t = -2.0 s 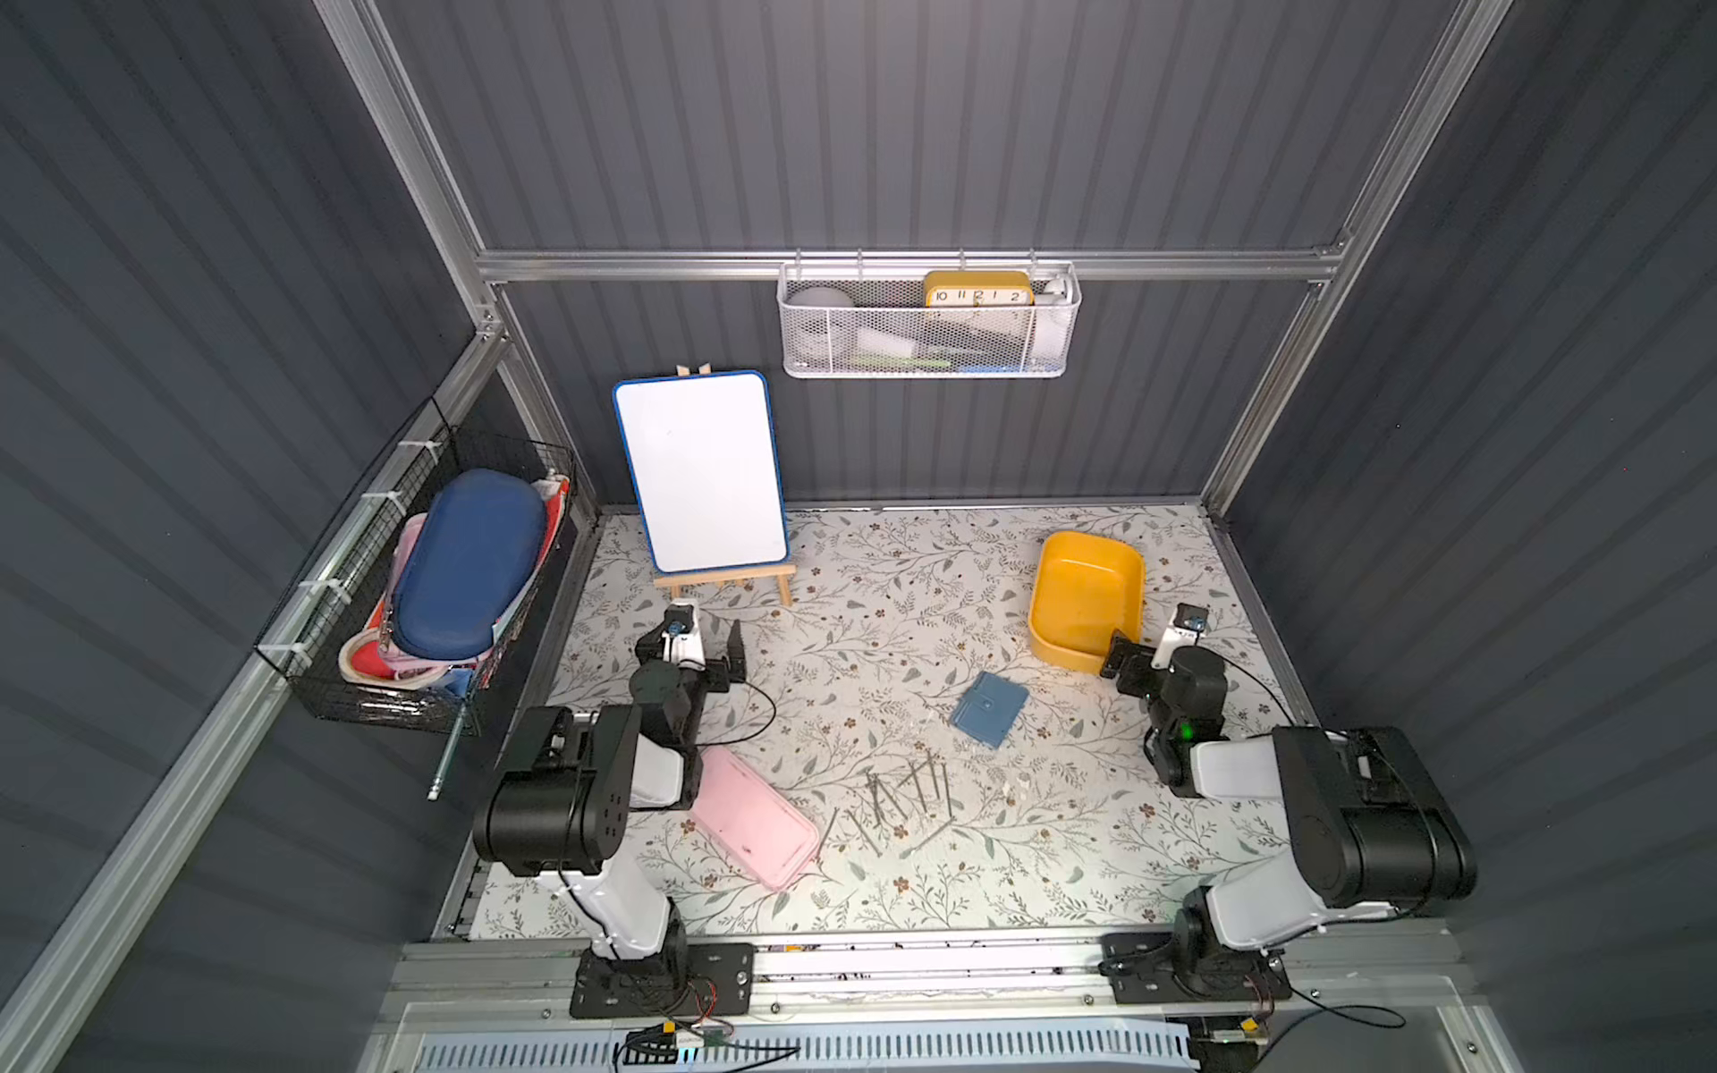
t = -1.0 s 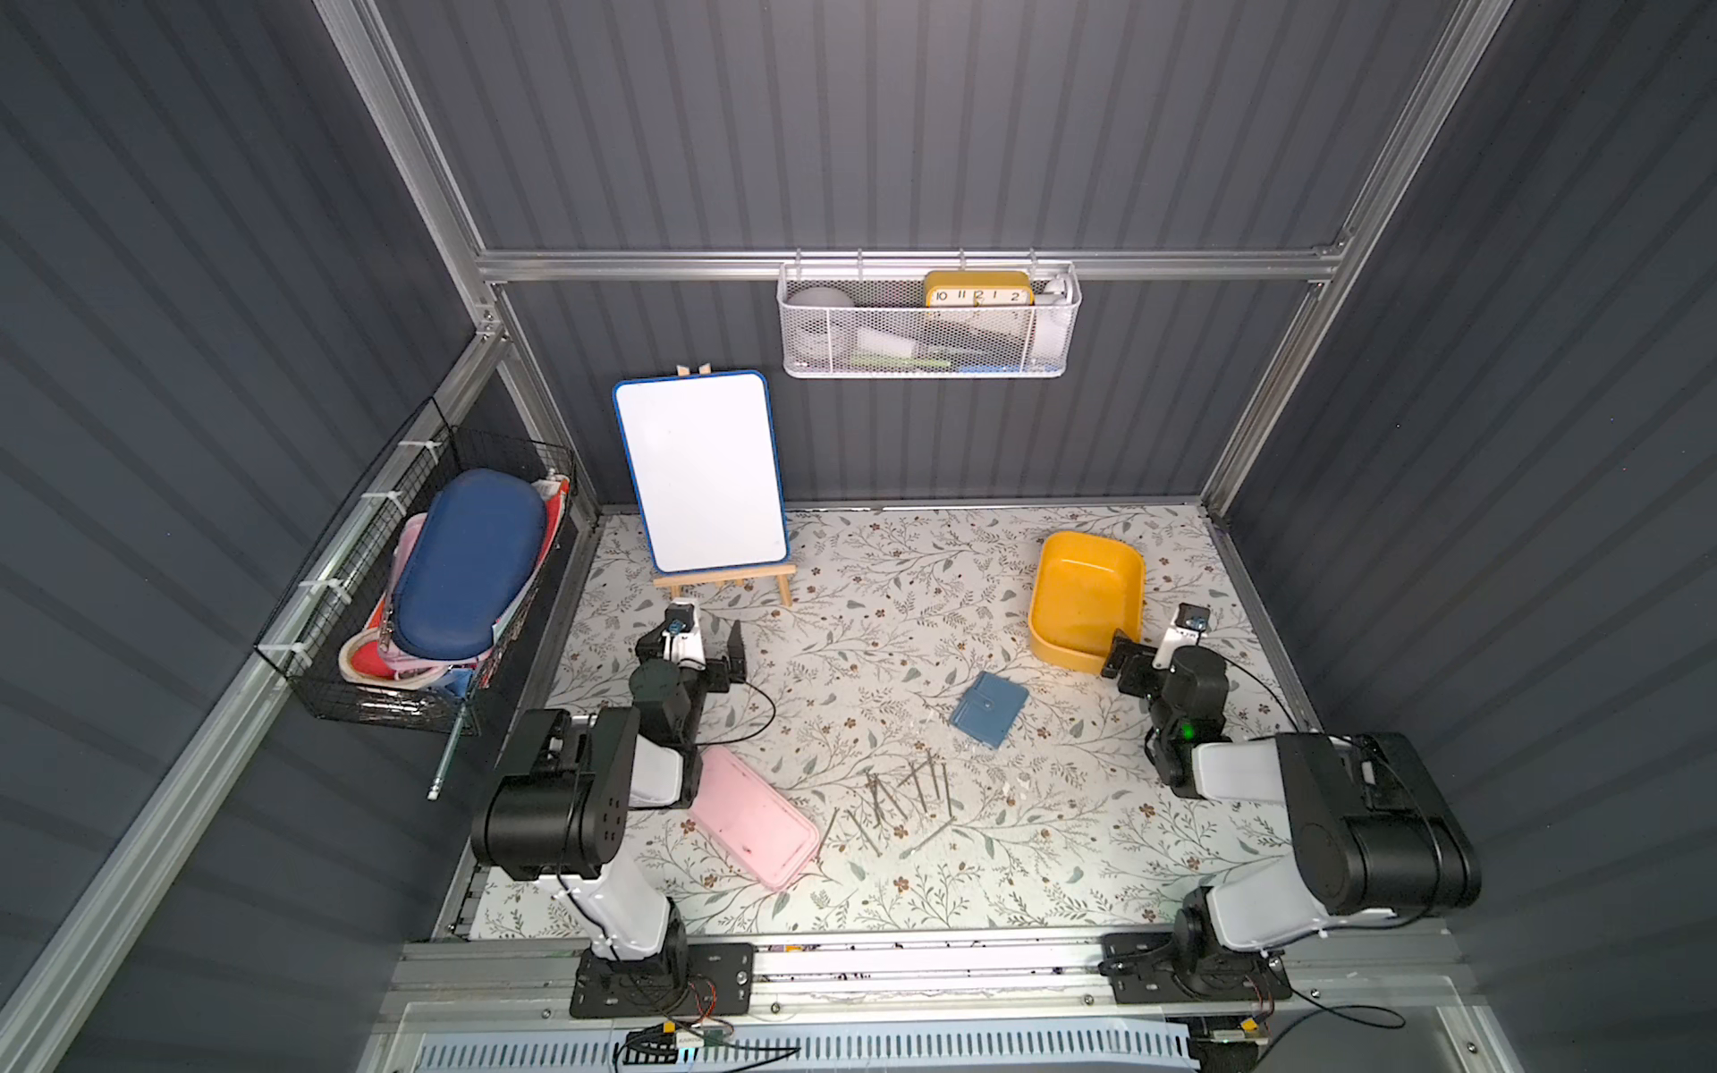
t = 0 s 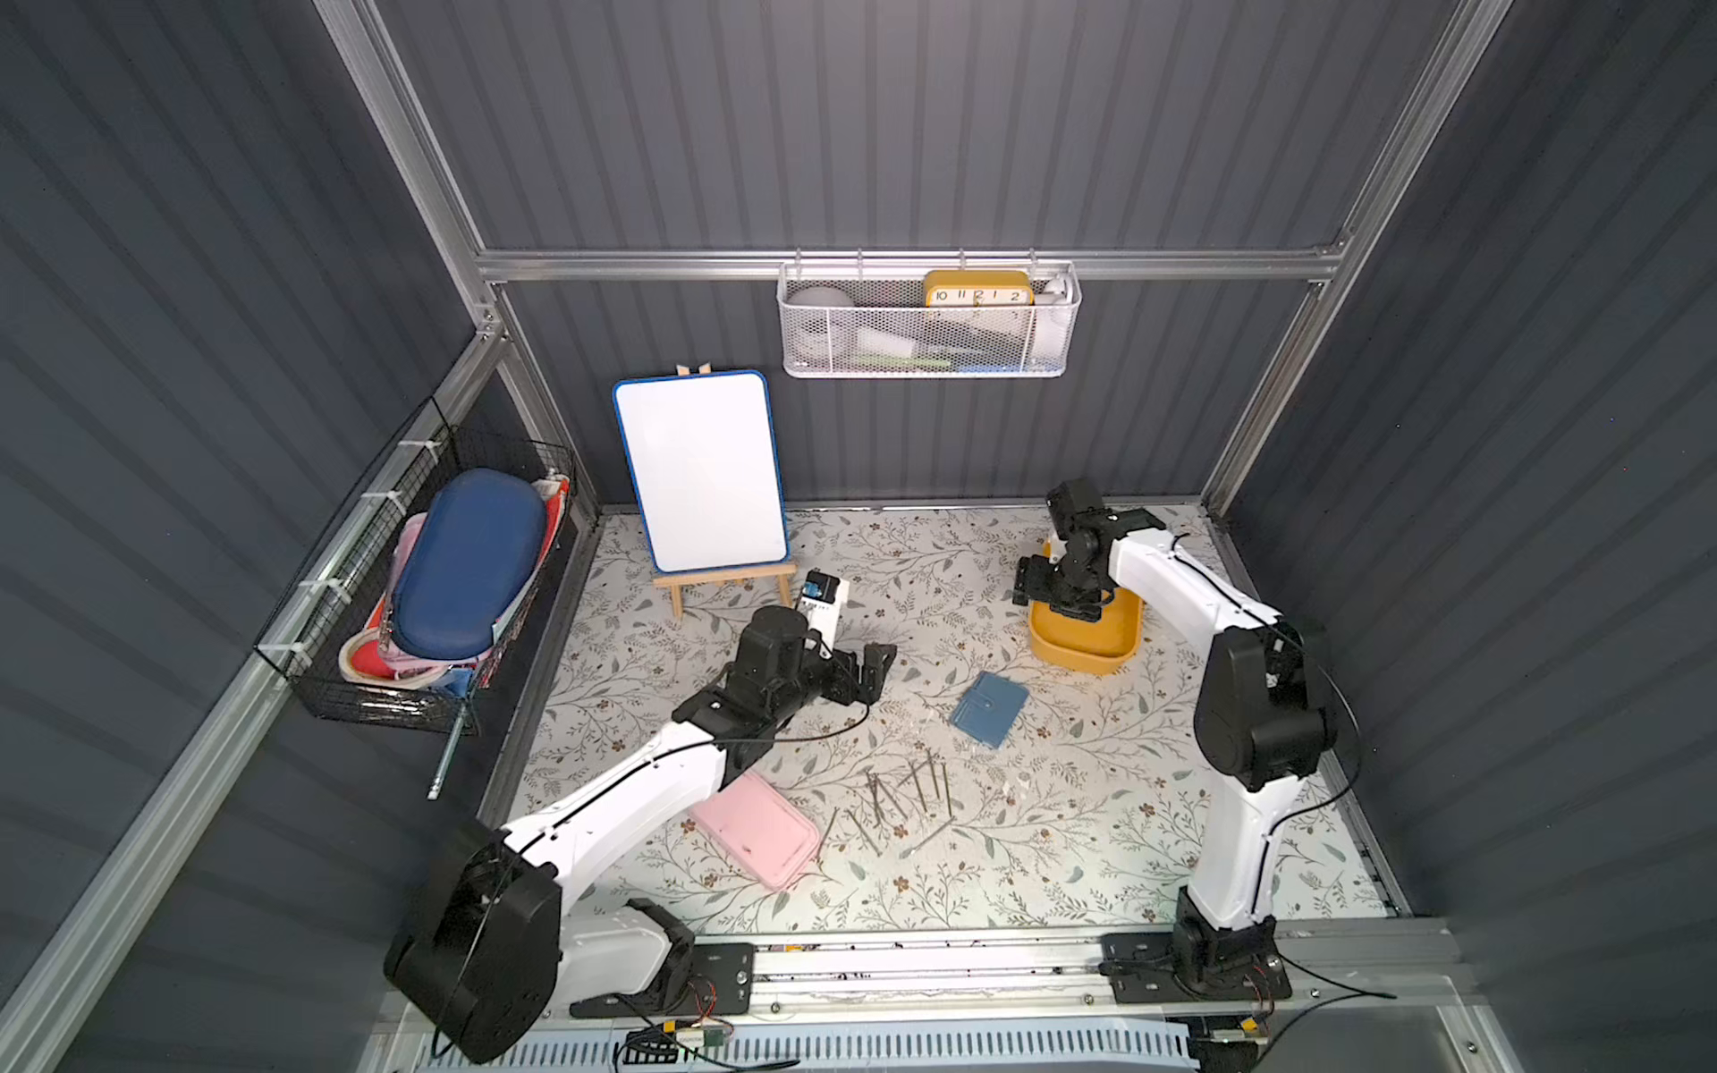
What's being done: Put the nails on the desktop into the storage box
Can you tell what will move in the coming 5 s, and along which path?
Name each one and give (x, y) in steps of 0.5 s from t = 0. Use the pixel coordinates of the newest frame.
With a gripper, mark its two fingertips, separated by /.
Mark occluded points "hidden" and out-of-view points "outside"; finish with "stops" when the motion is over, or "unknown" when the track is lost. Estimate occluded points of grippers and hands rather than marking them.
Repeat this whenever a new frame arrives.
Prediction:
yellow storage box: (1087, 601) (1084, 601) (1070, 604) (1041, 608) (1033, 609) (1033, 609) (1008, 602) (951, 600) (907, 633) stops
left gripper: (848, 652)/(896, 646) (845, 657)/(891, 652) (837, 663)/(883, 655) (829, 665)/(872, 657) (876, 624)/(916, 624) (960, 571)/(979, 587) (951, 588)/(965, 600) (900, 604)/(911, 614) (864, 627)/(876, 638) (835, 692)/(858, 703) (822, 746)/(836, 765)
right gripper: (1017, 598)/(1044, 604) (1014, 606)/(1033, 609) (998, 598)/(1014, 604) (920, 630)/(942, 640) (1033, 599)/(1057, 608) (1062, 620)/(1089, 628) (1041, 613)/(1059, 618) (989, 603)/(1008, 609) (946, 650)/(966, 656) (953, 667)/(982, 675) (987, 686)/(1014, 700)

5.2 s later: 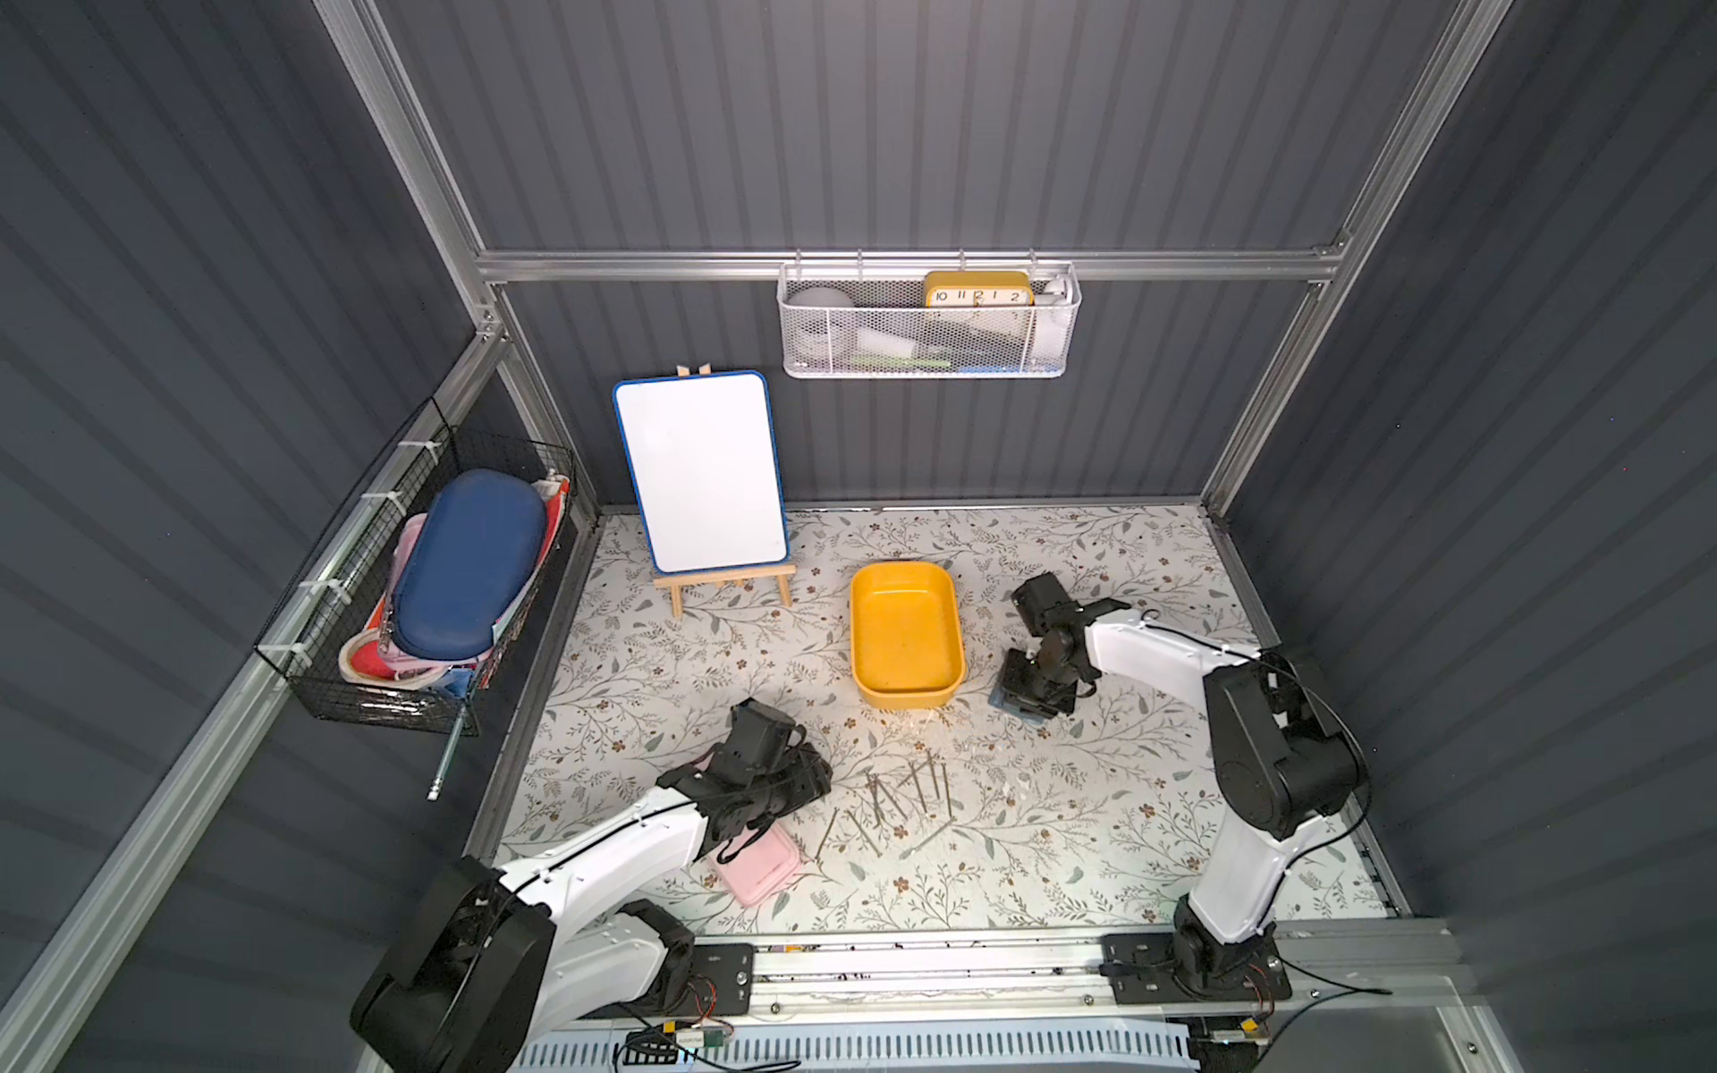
blue wallet: (1025, 689) (1113, 657) stops
pink pencil case: (735, 829) (722, 832) (722, 832) (705, 824) (683, 813) (653, 795) stops
steel nail: (947, 789) (947, 789) (947, 789) hidden hidden hidden hidden (947, 789) (948, 788) (954, 778) (963, 757)
left gripper: (818, 765)/(829, 786) (719, 641)/(741, 671) (789, 676)/(813, 697) (736, 589)/(763, 613) (682, 540)/(709, 566) (736, 576)/(762, 594) (807, 611)/(830, 625) (870, 618)/(883, 639) stops
right gripper: (998, 692)/(1025, 708) (1084, 644)/(1113, 663) (947, 775)/(974, 786) (833, 850)/(856, 863) (734, 860)/(750, 874) (810, 820)/(831, 835) (909, 796)/(934, 808) (941, 786)/(962, 788) (935, 783)/(955, 783) (943, 778)/(954, 778) (953, 755)/(963, 755)

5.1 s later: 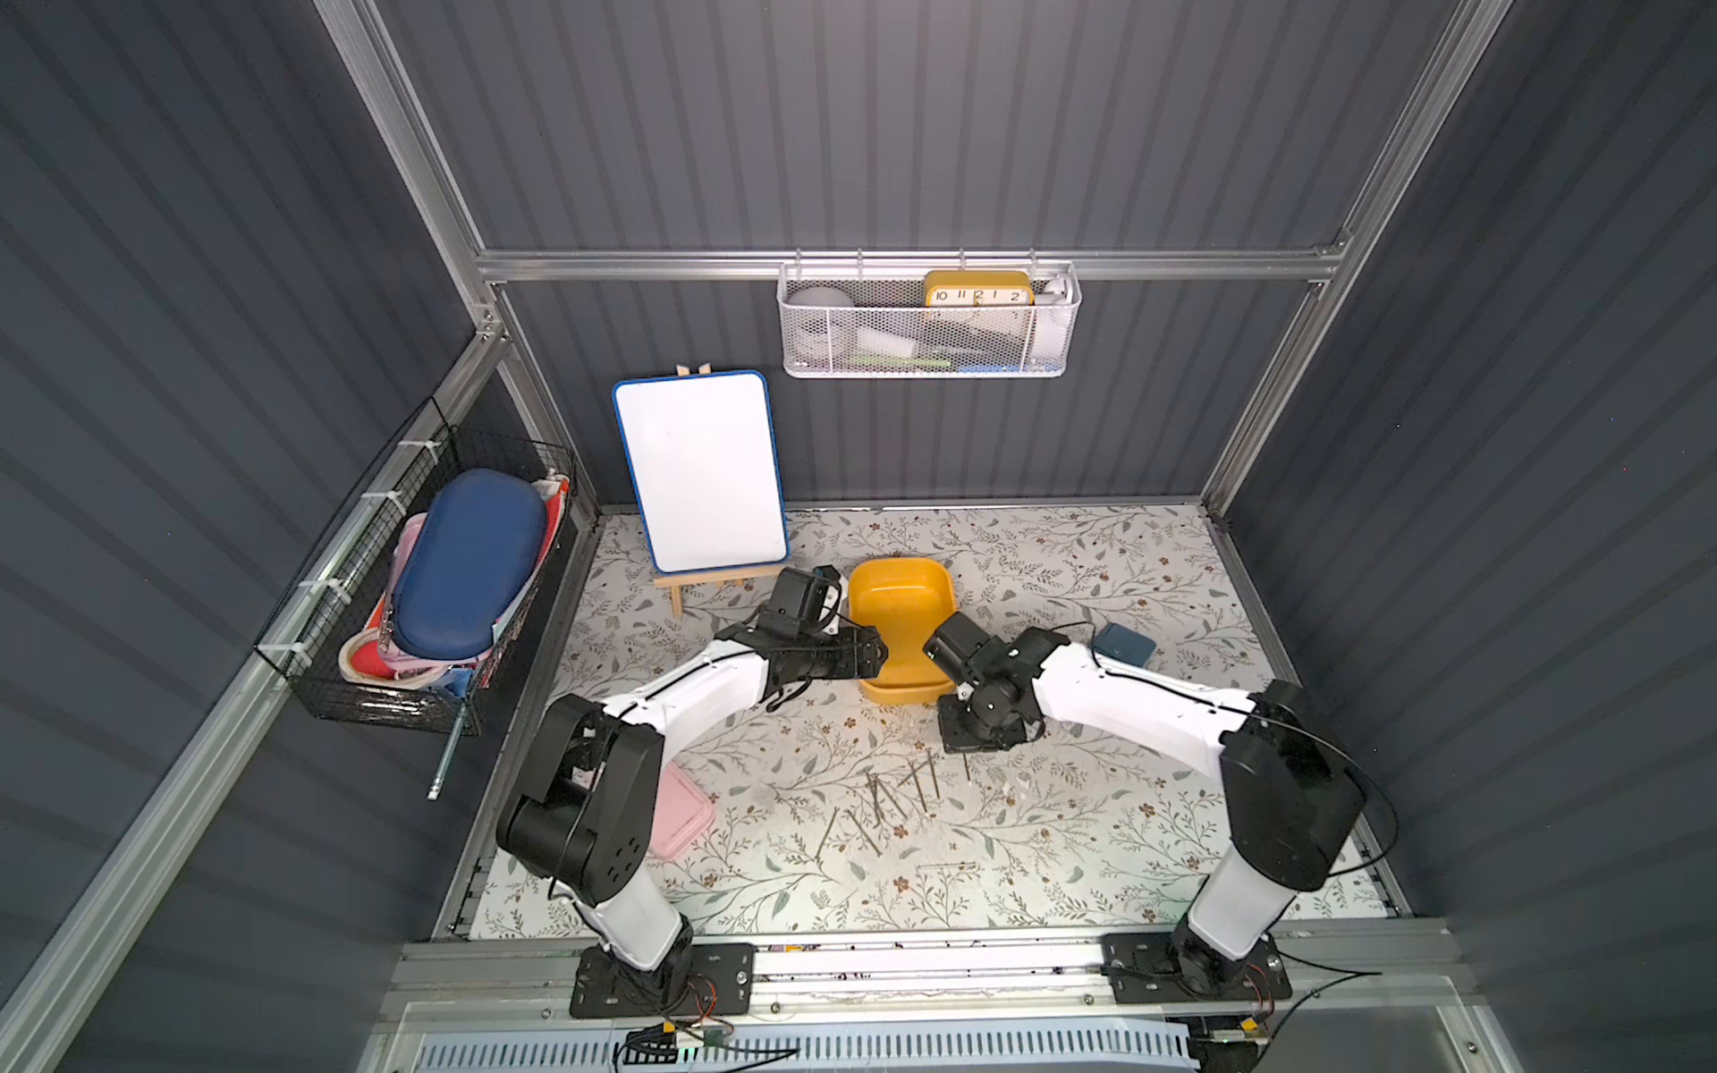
steel nail: (966, 751) (923, 700) (888, 660) (877, 666) stops
left gripper: (872, 630)/(885, 652) (860, 632)/(875, 653) (850, 633)/(867, 655) (845, 643)/(861, 664) (849, 659)/(870, 678) (905, 797)/(932, 795) (937, 886)/(961, 876) (945, 891)/(961, 885) (960, 896)/(971, 893) (950, 888)/(958, 885) (980, 874)/(988, 872)
right gripper: (955, 748)/(966, 748) (915, 695)/(926, 695) (883, 652)/(893, 652) (869, 656)/(890, 660) (928, 707)/(952, 717) (1011, 740)/(1037, 754) (1032, 740)/(1059, 754) (1026, 743)/(1053, 757) (1025, 748)/(1052, 762) (1025, 751)/(1052, 765) (1037, 743)/(1063, 758)

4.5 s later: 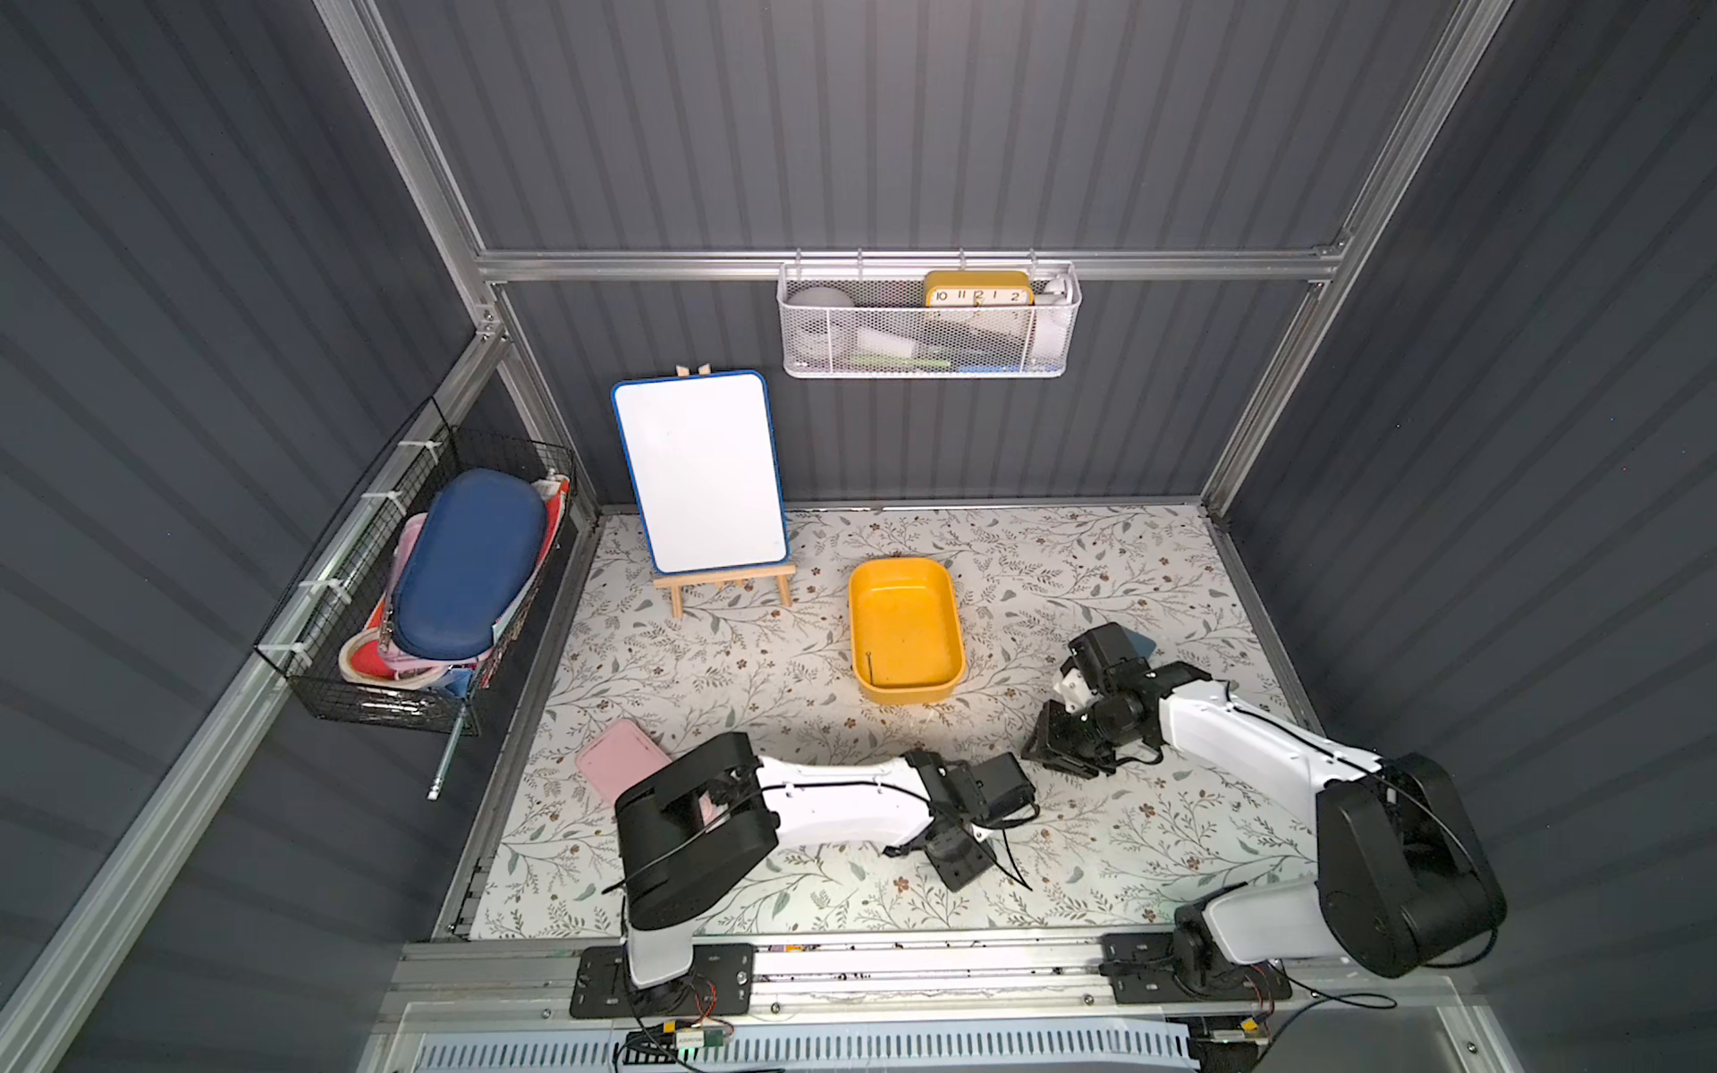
left gripper: (950, 888)/(958, 885) (980, 874)/(988, 872) (971, 780)/(979, 777) (919, 644)/(927, 641) (896, 653)/(904, 650) (886, 661)/(899, 657) (867, 680)/(881, 668) (838, 715)/(847, 690) (832, 738)/(840, 712) (832, 751)/(840, 724) (832, 752)/(840, 725)
right gripper: (1025, 751)/(1052, 765) (1037, 743)/(1063, 758) (1052, 733)/(1079, 751) (1064, 728)/(1091, 747) (1061, 731)/(1088, 748) (1055, 734)/(1082, 750) (1008, 752)/(1033, 765) (935, 780)/(957, 787) (917, 786)/(934, 788) (923, 778)/(937, 778) (929, 756)/(943, 756)

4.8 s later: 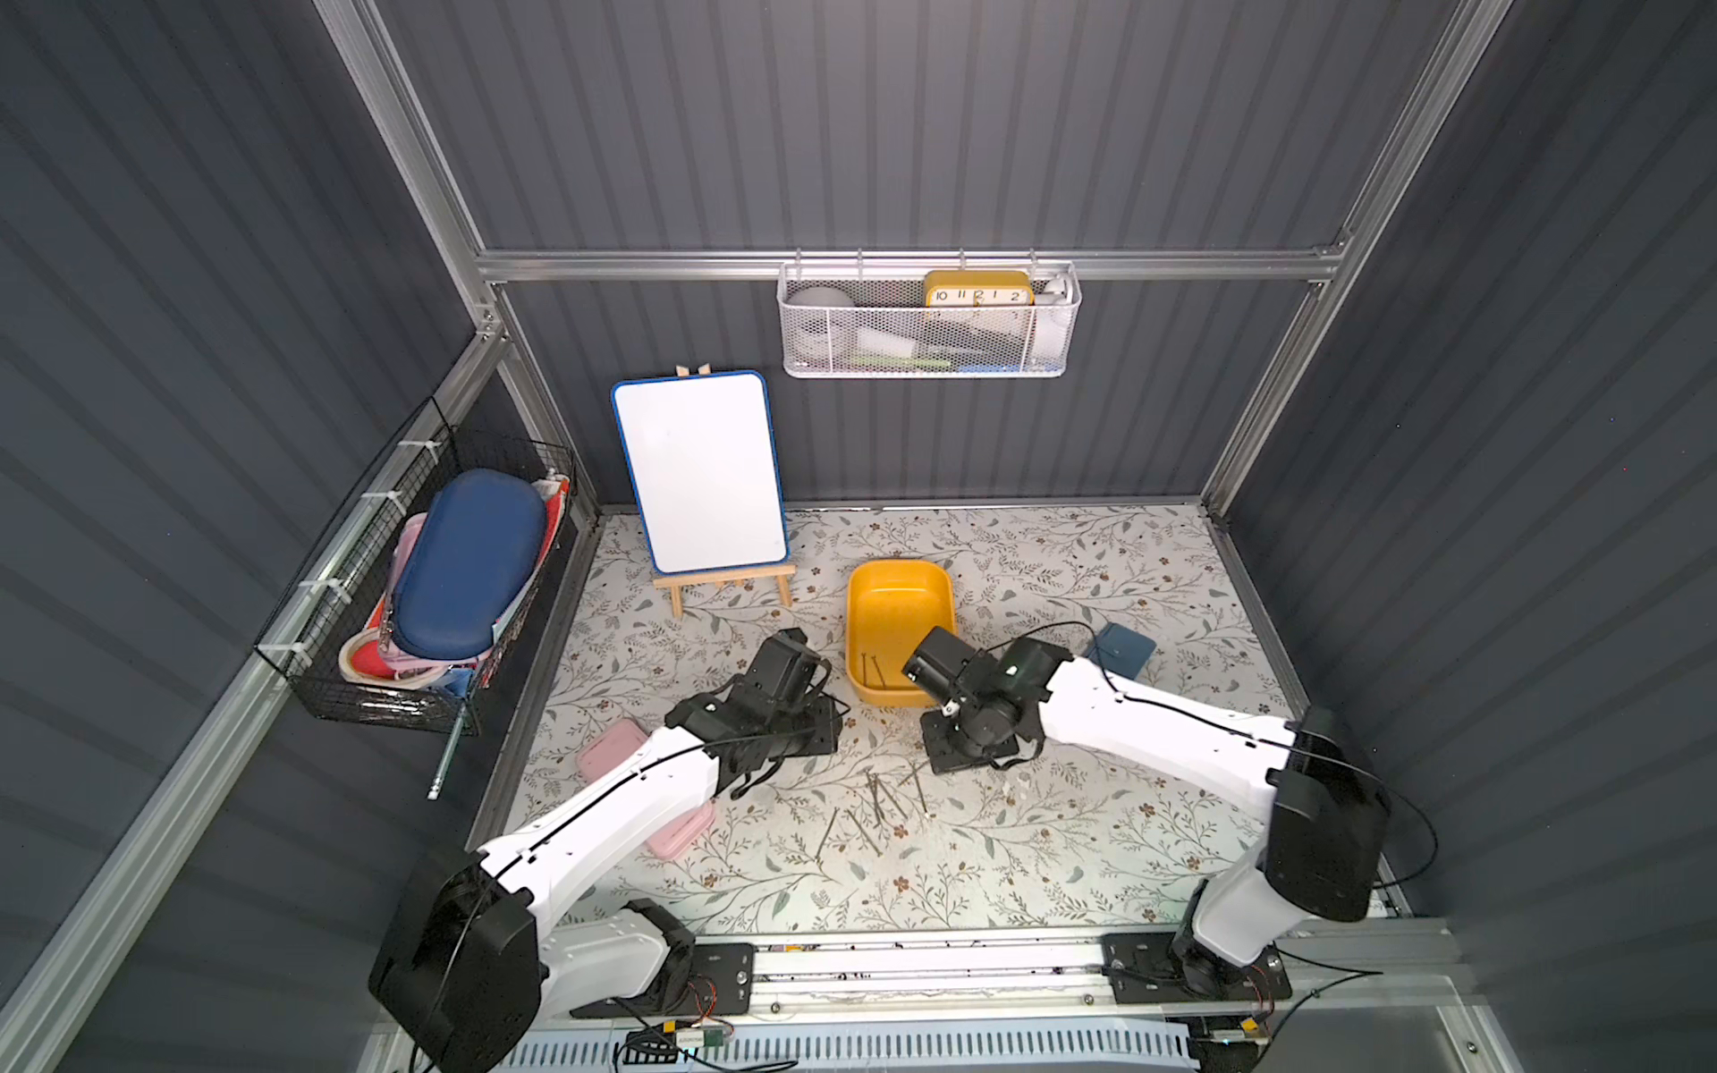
steel nail: (952, 762) (933, 732) (914, 702) (898, 679) stops
steel nail: (918, 789) (918, 789) (918, 789) (918, 789) hidden hidden (919, 781) (913, 743) (906, 704) (901, 674) (899, 679)
right gripper: (936, 767)/(950, 767) (919, 738)/(933, 738) (902, 710)/(917, 710) (890, 704)/(907, 705) (902, 790)/(923, 797) (903, 805)/(920, 807) (901, 793)/(914, 791) (897, 748)/(909, 747) (894, 704)/(905, 703) (890, 670)/(902, 670) (887, 671)/(907, 674)

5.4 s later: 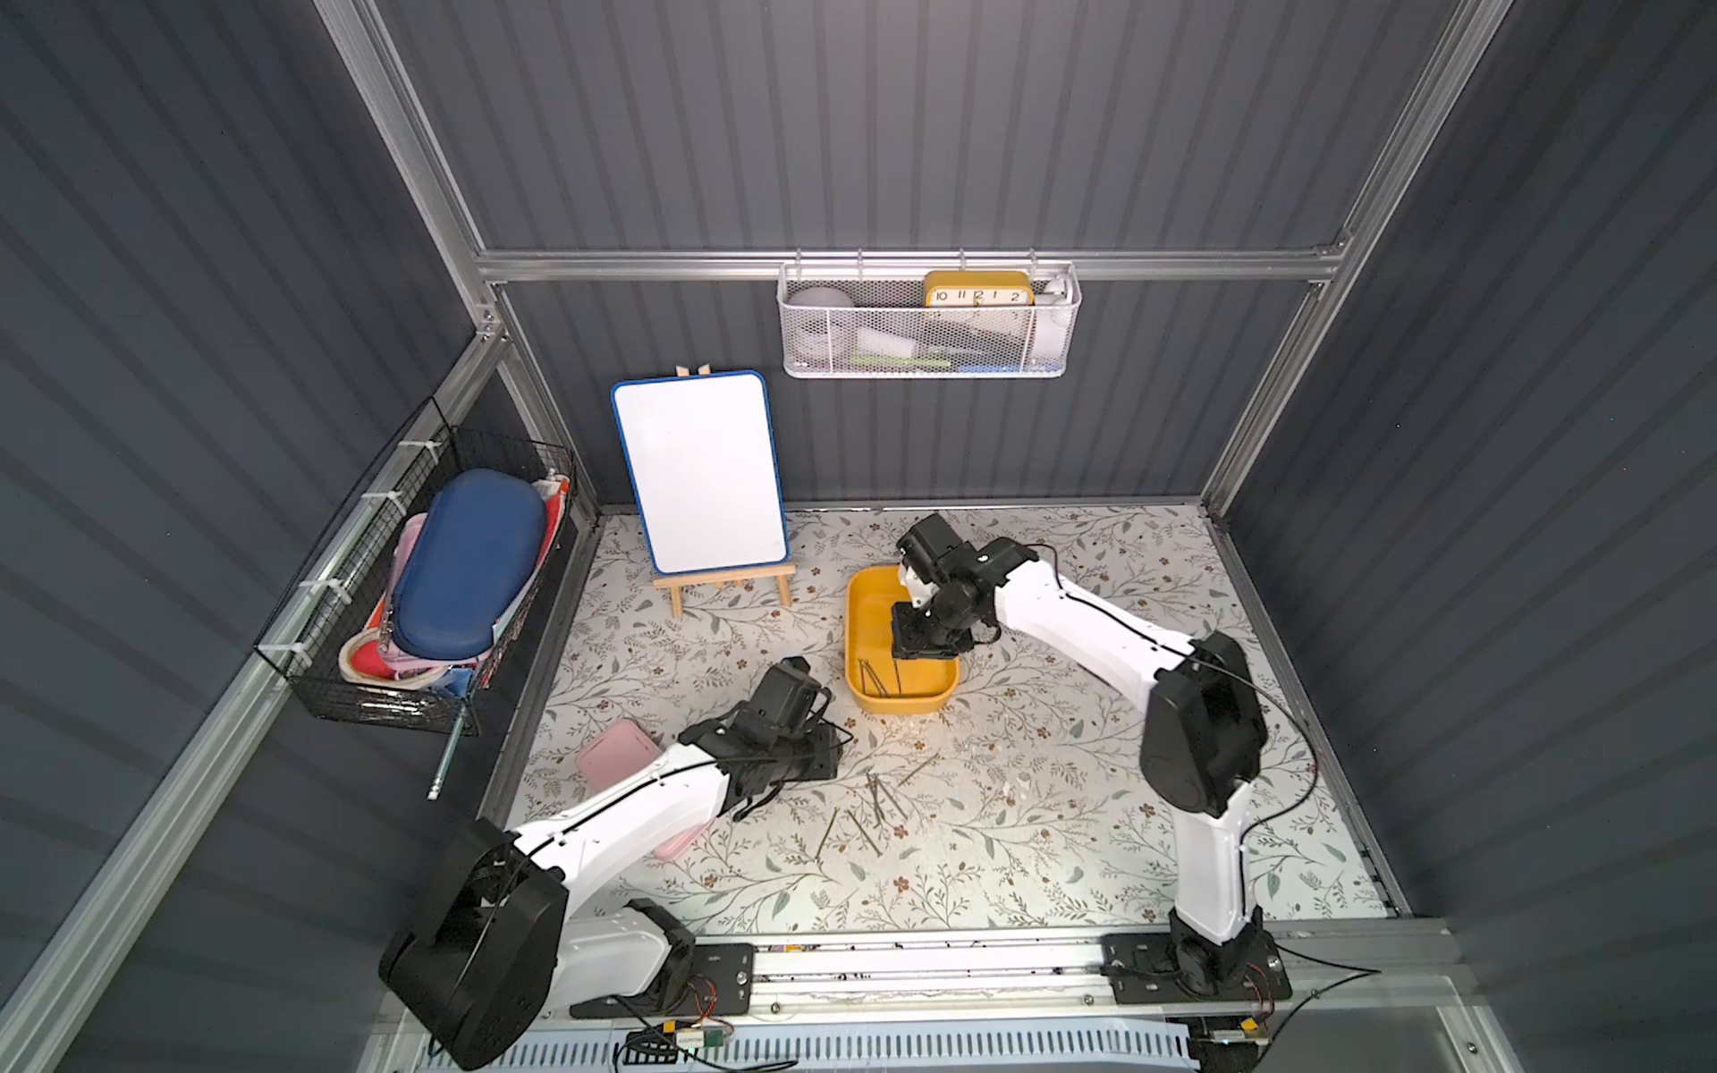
steel nail: (915, 770) hidden hidden hidden (930, 769) (959, 736) (896, 646) (885, 679) stops
left gripper: (832, 778)/(840, 748) (934, 807)/(955, 789) (938, 805)/(955, 791) (937, 789)/(950, 781) (948, 775)/(956, 773) (970, 733)/(978, 730) (899, 628)/(907, 625) (888, 668)/(896, 665) (883, 671)/(899, 668) (861, 705)/(874, 694) (840, 739)/(849, 720)
right gripper: (893, 652)/(918, 657) (1006, 673)/(1033, 681) (1019, 680)/(1046, 690) (1024, 681)/(1051, 692) (1028, 681)/(1054, 692) (1039, 679)/(1066, 689) (1044, 679)/(1070, 689) (1044, 684)/(1070, 695) (1044, 687)/(1070, 697) (986, 727)/(1011, 734) (929, 767)/(952, 771)

